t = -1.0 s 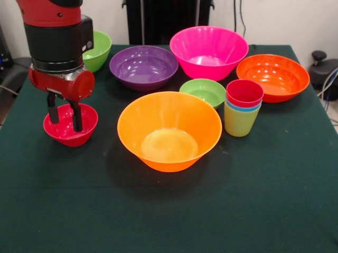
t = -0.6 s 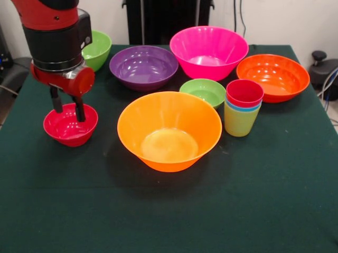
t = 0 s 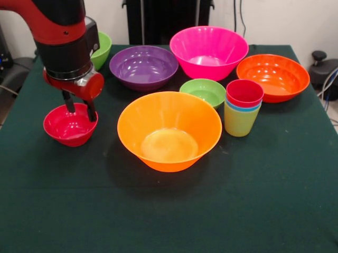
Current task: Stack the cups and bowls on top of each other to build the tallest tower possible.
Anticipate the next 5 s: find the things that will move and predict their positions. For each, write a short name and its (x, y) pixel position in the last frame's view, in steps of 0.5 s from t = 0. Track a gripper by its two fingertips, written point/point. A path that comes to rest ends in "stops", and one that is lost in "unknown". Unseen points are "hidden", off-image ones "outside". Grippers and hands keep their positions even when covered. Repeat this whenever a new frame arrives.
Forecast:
small red bowl: (71, 125) (71, 125) (71, 125) (70, 125) (67, 124) (62, 120) (52, 114) (53, 113) (75, 95) (85, 83) (95, 86)
gripper: (90, 120)/(74, 113) (96, 122)/(81, 115) (98, 128)/(83, 121) (97, 133)/(82, 127) (95, 132)/(80, 126) (91, 128)/(77, 122) (71, 121)/(71, 121) (73, 121)/(73, 121) (98, 105)/(98, 105) (109, 92)/(109, 92) (118, 91)/(118, 91)

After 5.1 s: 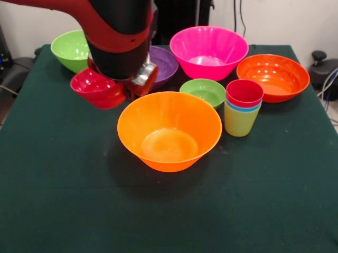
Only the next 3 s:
small red bowl: (99, 88) (138, 93) (162, 82) (175, 75) (187, 83) (196, 95) (200, 101)
gripper: (126, 98)/(126, 98) (164, 103)/(164, 103) (189, 93)/(189, 93) (199, 88)/(199, 88) (210, 99)/(210, 99) (216, 117)/(216, 117) (221, 122)/(221, 122)

